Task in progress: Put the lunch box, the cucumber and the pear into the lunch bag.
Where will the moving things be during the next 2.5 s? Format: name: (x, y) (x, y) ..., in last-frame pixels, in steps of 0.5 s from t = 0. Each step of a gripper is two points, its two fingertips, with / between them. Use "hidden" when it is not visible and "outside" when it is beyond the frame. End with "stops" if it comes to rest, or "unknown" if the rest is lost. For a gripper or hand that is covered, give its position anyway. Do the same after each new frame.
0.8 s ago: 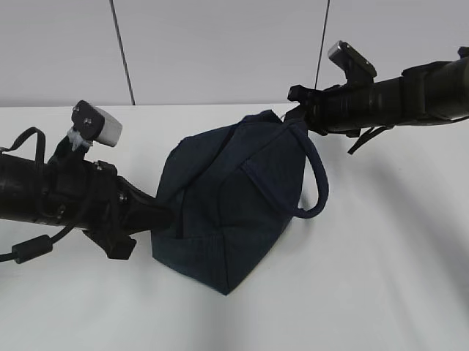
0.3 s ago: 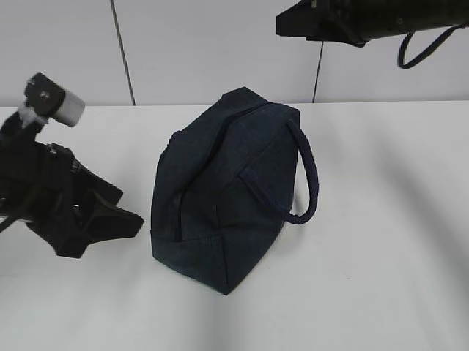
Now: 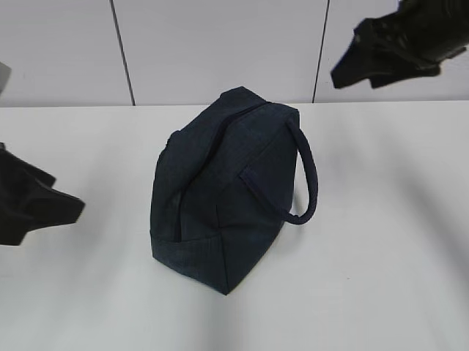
robot's left gripper: (50, 193)/(71, 208) outside outside stops
robot's right gripper: (341, 85)/(372, 84) (425, 216)/(465, 209) outside outside outside outside

